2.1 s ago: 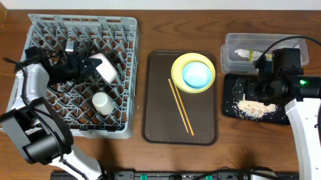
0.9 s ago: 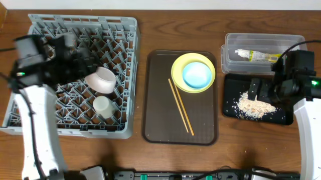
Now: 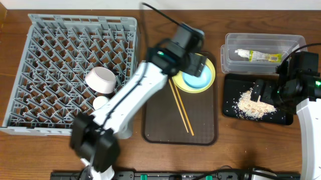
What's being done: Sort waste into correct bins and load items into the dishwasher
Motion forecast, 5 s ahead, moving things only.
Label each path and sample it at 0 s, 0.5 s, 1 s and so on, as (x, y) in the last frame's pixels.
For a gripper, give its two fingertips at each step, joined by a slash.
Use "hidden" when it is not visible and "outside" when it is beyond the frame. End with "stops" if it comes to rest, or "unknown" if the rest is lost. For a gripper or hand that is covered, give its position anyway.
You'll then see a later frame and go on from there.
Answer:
light blue bowl: (197, 75) (197, 75) (191, 72) (186, 69) (180, 71) hidden (115, 39) (113, 42) (110, 47) (106, 53) (105, 55)
robot's left gripper: (183, 57)/(204, 66) (199, 82)/(213, 94) (191, 78)/(198, 84) (189, 77)/(194, 81) (191, 80)/(192, 80) (179, 56)/(180, 56) (129, 35)/(130, 35) (115, 38)/(115, 38) (105, 41)/(105, 41) (94, 53)/(96, 44) (65, 49)/(75, 38)

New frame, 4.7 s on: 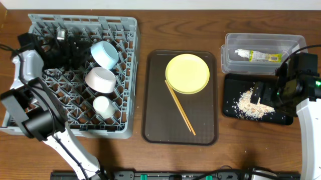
wooden chopstick: (178, 106) (178, 106) (178, 106) (178, 106) (178, 106) (178, 106) (169, 110) (166, 109) (166, 107) (162, 101) (144, 82)
robot's left gripper: (88, 56)/(90, 45) (57, 53)/(72, 38) (102, 78)/(124, 65) (146, 95)/(168, 88) (156, 108)/(176, 104) (159, 108)/(179, 104) (158, 111)/(177, 108) (164, 111)/(174, 109) (169, 110)/(173, 109) (161, 105)/(162, 104) (142, 78)/(144, 78)

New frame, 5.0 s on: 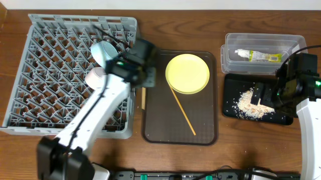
wooden chopstick: (144, 82) (127, 77) (124, 78) (124, 80) stops
wooden chopstick: (182, 110) (182, 110) (182, 110) (182, 110) (180, 111) (175, 111) (162, 101) (133, 79) (125, 78) (125, 80) (124, 82)
yellow plate: (188, 74) (188, 74) (188, 74) (188, 74) (188, 74) (190, 73) (194, 71) stops
robot's left gripper: (142, 78)/(144, 78) (122, 69)/(124, 70) (122, 72)/(135, 72) (161, 93)/(176, 91) (172, 107)/(187, 106) (176, 111)/(177, 110) (164, 99)/(166, 99) (131, 71)/(132, 71) (124, 70)/(125, 71) (125, 66)/(140, 68) (180, 68)/(195, 78)

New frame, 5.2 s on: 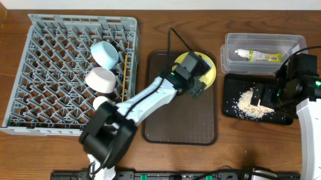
yellow plate: (194, 71) (184, 77) (177, 79) (172, 76) (165, 73) (162, 66) (145, 51) (133, 46) (132, 50) (131, 54) (129, 59)
robot's left gripper: (189, 76)/(201, 87) (185, 92)/(192, 98) (180, 95)/(184, 100) (180, 93)/(183, 96) (175, 90)/(176, 90) (178, 81)/(178, 82) (162, 60)/(163, 60) (141, 50)/(142, 50) (138, 45)/(139, 45) (139, 48)/(140, 48) (127, 49)/(135, 47)

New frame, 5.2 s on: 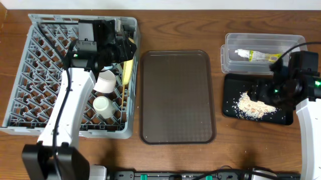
dark brown serving tray: (177, 97) (177, 97) (177, 97) (179, 97) (183, 97) stops
robot's left gripper: (123, 49)/(134, 47) (102, 83)/(114, 81) (98, 85)/(111, 82) (98, 85)/(111, 82) (98, 85)/(111, 82) (96, 76)/(114, 72) (96, 90)/(119, 87) (90, 105)/(114, 103) (87, 116)/(112, 115) stops
robot's right gripper: (248, 92)/(262, 96) (218, 84)/(218, 84) (205, 81)/(205, 81) (209, 86)/(209, 86) (215, 87)/(215, 87) (215, 66)/(233, 67) (241, 78)/(266, 85) (250, 83)/(278, 89) (256, 104)/(286, 111) (252, 119)/(282, 126) (252, 96)/(282, 99)

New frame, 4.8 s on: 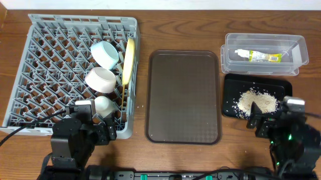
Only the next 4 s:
robot's left gripper: (87, 116)/(112, 115) (87, 116)/(113, 115) (87, 116)/(113, 115) (87, 116)/(113, 115) (87, 118)/(112, 117) (87, 109)/(110, 107) (88, 103)/(111, 101) stops
robot's right gripper: (254, 102)/(285, 106) (249, 95)/(279, 97) (236, 102)/(263, 102) stops

